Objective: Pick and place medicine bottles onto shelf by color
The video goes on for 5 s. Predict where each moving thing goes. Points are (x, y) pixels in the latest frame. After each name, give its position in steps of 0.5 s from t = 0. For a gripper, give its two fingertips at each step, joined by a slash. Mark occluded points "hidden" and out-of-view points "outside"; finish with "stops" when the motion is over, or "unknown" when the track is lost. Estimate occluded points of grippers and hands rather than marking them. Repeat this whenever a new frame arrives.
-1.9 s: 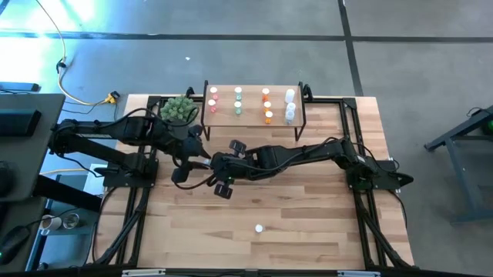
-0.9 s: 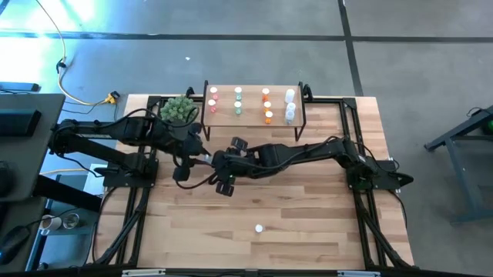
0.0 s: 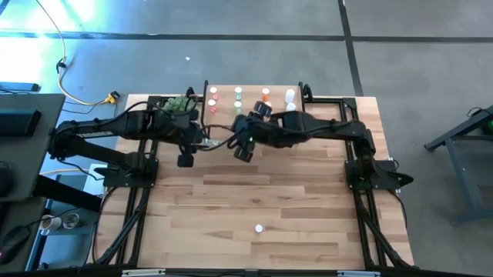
green medicine bottle with white cap: (211, 143) (210, 142) (209, 140) (209, 139) (210, 137) (210, 136) (211, 134) (211, 133) (213, 132) (216, 130) (221, 127)
robot's left gripper: (209, 140)/(209, 146) (201, 132)/(201, 138) (203, 138)/(203, 144) (209, 135)/(208, 141) (211, 134)/(211, 140) (212, 133)/(212, 139) (214, 132)/(213, 138) (213, 131)/(213, 137) (214, 130)/(214, 136) (219, 127)/(219, 134) (222, 124)/(222, 131)
robot's right gripper: (237, 134)/(242, 123) (239, 121)/(243, 111) (229, 136)/(227, 126) (223, 146)/(221, 135) (221, 148)/(220, 137) (221, 148)/(220, 137) (221, 142)/(220, 131) (227, 136)/(228, 125) (228, 133)/(228, 122) (226, 135)/(226, 124) (225, 135)/(225, 124)

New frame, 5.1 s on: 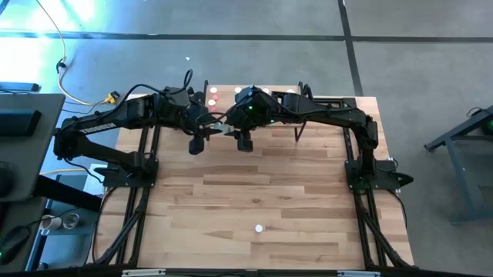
green medicine bottle with white cap: (222, 127) (226, 123) (230, 119) (236, 111) (239, 106) (235, 111) (232, 114) (231, 116) (228, 119) stops
robot's left gripper: (222, 124)/(222, 131) (222, 124)/(222, 131) (222, 120)/(222, 132) (223, 109)/(224, 123) (228, 102)/(227, 119) (234, 107)/(232, 124) (236, 109)/(233, 126) (234, 111)/(232, 121) (234, 115)/(232, 126) stops
robot's right gripper: (225, 135)/(225, 125) (225, 132)/(226, 127) (228, 129)/(229, 123) (238, 114)/(239, 108) (241, 113)/(240, 106) (236, 119)/(234, 113) (233, 122)/(231, 116) (232, 126)/(230, 120) (228, 128)/(227, 122) stops

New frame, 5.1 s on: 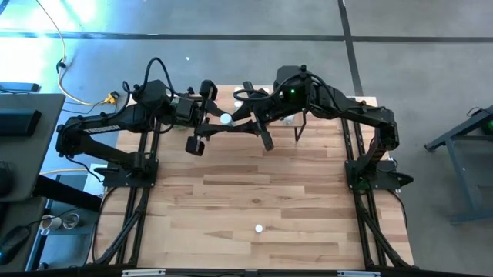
green medicine bottle with white cap: (227, 120) (230, 116) (235, 120) (241, 123) (246, 123) (249, 120) (251, 118) (251, 117) (251, 111) (251, 106) (246, 109)
robot's left gripper: (237, 118)/(235, 125) (238, 114)/(237, 121) (239, 109)/(239, 115) (242, 122)/(242, 128) (250, 120)/(250, 126) (252, 118)/(253, 123) (254, 117)/(254, 122) (254, 116)/(254, 122) (250, 110)/(252, 122) (234, 113)/(236, 125) (224, 122)/(226, 133)
robot's right gripper: (228, 131)/(226, 125) (229, 129)/(227, 118) (247, 109)/(248, 95) (250, 118)/(248, 104) (252, 125)/(250, 113) (251, 124)/(249, 111) (251, 123)/(249, 114) (250, 122)/(249, 115) (251, 118)/(250, 111) (251, 109)/(252, 103) (244, 111)/(244, 105)

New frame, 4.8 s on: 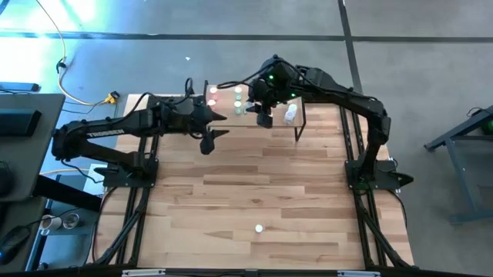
green medicine bottle with white cap: (249, 106) (241, 112) (237, 117) stops
robot's left gripper: (227, 119)/(229, 130) (222, 126)/(224, 137) (221, 131)/(224, 141) stops
robot's right gripper: (247, 110)/(247, 104) (241, 115)/(241, 110) (235, 119)/(236, 114) (237, 117)/(238, 112) (237, 118)/(238, 113) (237, 117)/(238, 112) (236, 118)/(237, 111) (236, 118)/(237, 111) (236, 117)/(238, 110) (240, 116)/(242, 109) (257, 144)/(257, 136)

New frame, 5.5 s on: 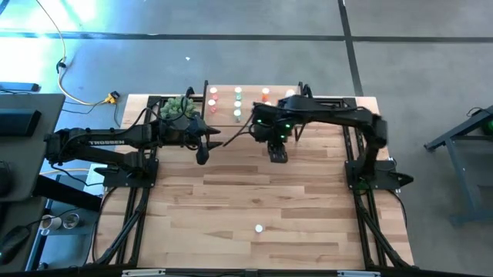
robot's left gripper: (220, 133)/(223, 143) (220, 133)/(223, 143) (220, 133)/(223, 142) (219, 133)/(222, 143) (219, 134)/(222, 143) (219, 134)/(222, 143) (219, 134)/(222, 143) (219, 134)/(222, 143) (219, 134)/(222, 144) (221, 138)/(222, 148) (221, 153)/(221, 163)
robot's right gripper: (269, 154)/(268, 146) (279, 118)/(283, 111) (275, 106)/(281, 102) (277, 115)/(283, 112) (277, 118)/(284, 115) (278, 121)/(285, 118) (282, 121)/(288, 118) (285, 120)/(291, 117) (280, 130)/(285, 123) (280, 161)/(282, 153) (277, 194)/(279, 187)

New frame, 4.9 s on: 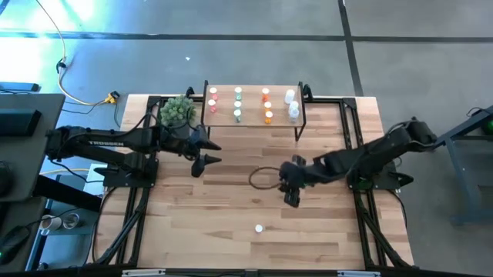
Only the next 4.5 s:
small bottle with white cap: (259, 229) (259, 229) (259, 229) (259, 229) (259, 229) (259, 229) (259, 229) (259, 228) (257, 226) (242, 211)
robot's left gripper: (221, 149)/(221, 159) (220, 165)/(219, 175) (218, 178)/(216, 188) stops
robot's right gripper: (278, 188)/(280, 180) (278, 215)/(278, 207) (276, 236)/(276, 227) (264, 244)/(264, 235) (263, 236)/(264, 228) (261, 233)/(263, 225) (259, 234)/(261, 226) (257, 232)/(259, 225) (255, 230)/(256, 226) (241, 219)/(242, 215)

